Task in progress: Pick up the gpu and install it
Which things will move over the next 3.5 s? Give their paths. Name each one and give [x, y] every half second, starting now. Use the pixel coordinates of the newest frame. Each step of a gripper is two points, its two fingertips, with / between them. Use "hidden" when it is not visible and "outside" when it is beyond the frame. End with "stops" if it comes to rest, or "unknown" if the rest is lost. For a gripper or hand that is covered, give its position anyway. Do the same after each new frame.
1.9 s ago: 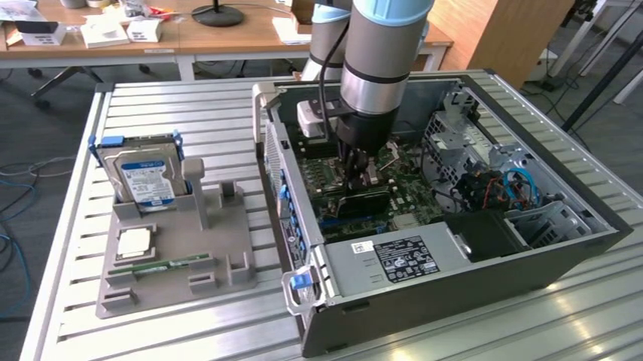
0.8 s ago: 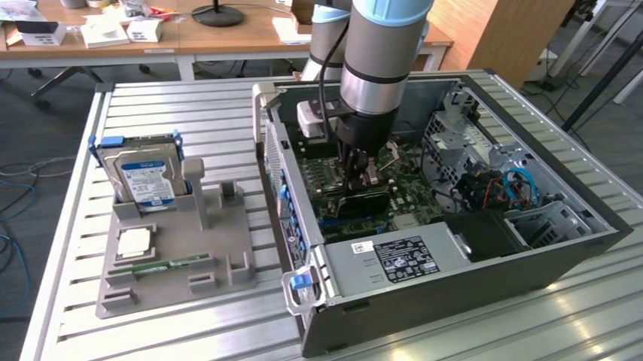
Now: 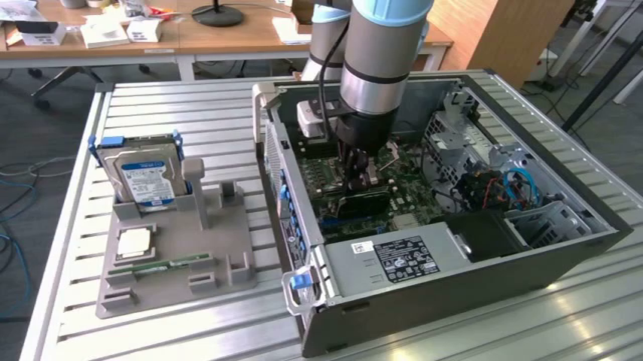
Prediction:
gripper: [347, 193]/[347, 193] [347, 190]/[347, 190] [348, 187]/[348, 187] [350, 181]/[350, 182] [351, 175]/[351, 176] [353, 170]/[353, 170] [354, 165]/[354, 165] [355, 161]/[355, 161]

